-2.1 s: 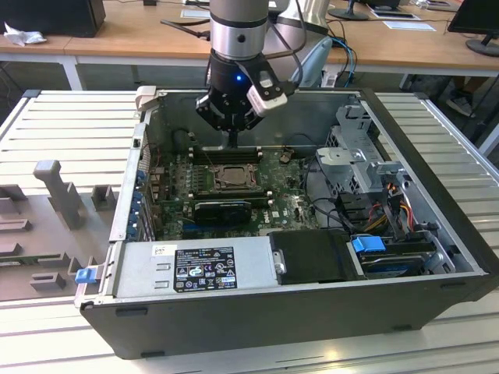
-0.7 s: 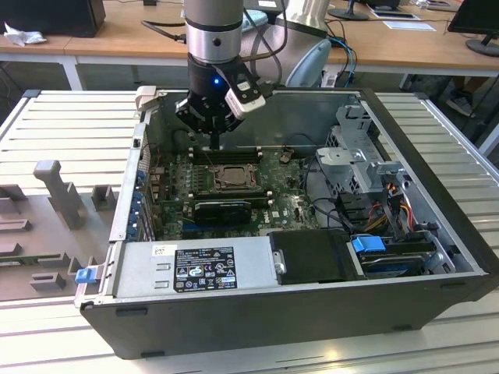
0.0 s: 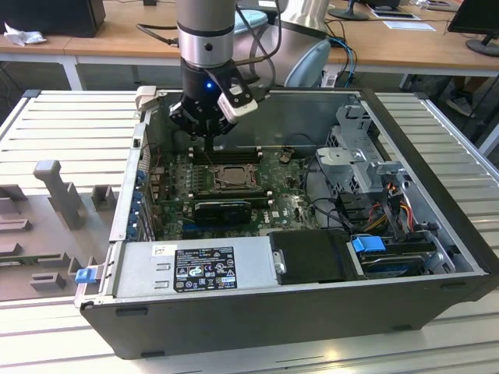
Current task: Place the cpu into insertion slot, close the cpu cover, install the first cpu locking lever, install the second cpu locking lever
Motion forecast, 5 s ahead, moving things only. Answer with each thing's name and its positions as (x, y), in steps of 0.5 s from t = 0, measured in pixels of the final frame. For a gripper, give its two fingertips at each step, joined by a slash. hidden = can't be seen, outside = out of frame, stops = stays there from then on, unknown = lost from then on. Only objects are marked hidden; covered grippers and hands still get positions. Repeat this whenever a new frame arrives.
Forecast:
metal CPU locking lever: (208, 157) (208, 157) (208, 157) (208, 157) (208, 157) (208, 157) (209, 157) (210, 156) (214, 155) (218, 156) (223, 157)
gripper: (210, 151)/(209, 151) (200, 153)/(200, 153) (195, 155)/(194, 155) (194, 154)/(193, 154) (192, 150)/(192, 150) (192, 150)/(192, 150) (194, 151)/(194, 151) (200, 151)/(200, 151) (210, 150)/(210, 150) (214, 150)/(213, 150) (216, 150)/(216, 150)

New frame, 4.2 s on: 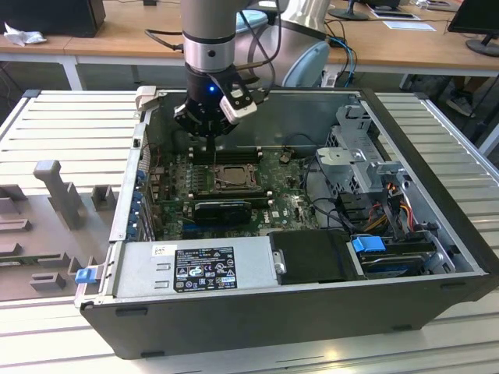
metal CPU locking lever: (215, 155) (220, 156) (224, 157) (229, 159) stops
gripper: (211, 150)/(211, 150) (215, 150)/(215, 150) (217, 150)/(217, 150) (220, 150)/(220, 150) (223, 150)/(222, 150) (225, 150)/(224, 150) (226, 150)/(226, 150) (233, 151)/(232, 151) stops

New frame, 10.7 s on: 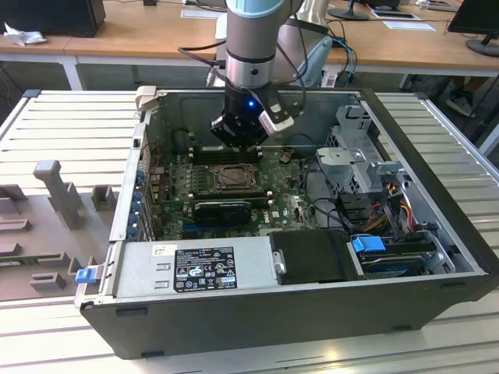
gripper: (242, 160)/(241, 160) (242, 162)/(242, 162) (242, 162)/(242, 162) (242, 162)/(242, 162) (242, 163)/(242, 163) (242, 163)/(242, 163) (243, 165)/(242, 165) (243, 164)/(243, 164) (243, 161)/(243, 161) (244, 168)/(244, 168) (244, 178)/(244, 178)

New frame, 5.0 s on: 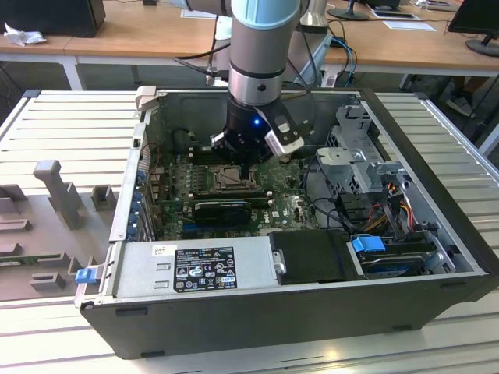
gripper: (244, 178)/(244, 178) (244, 180)/(243, 180) (231, 184)/(231, 184) (228, 186)/(228, 186) (222, 189)/(222, 189) (220, 189)/(219, 189) (217, 189)/(217, 189) stops

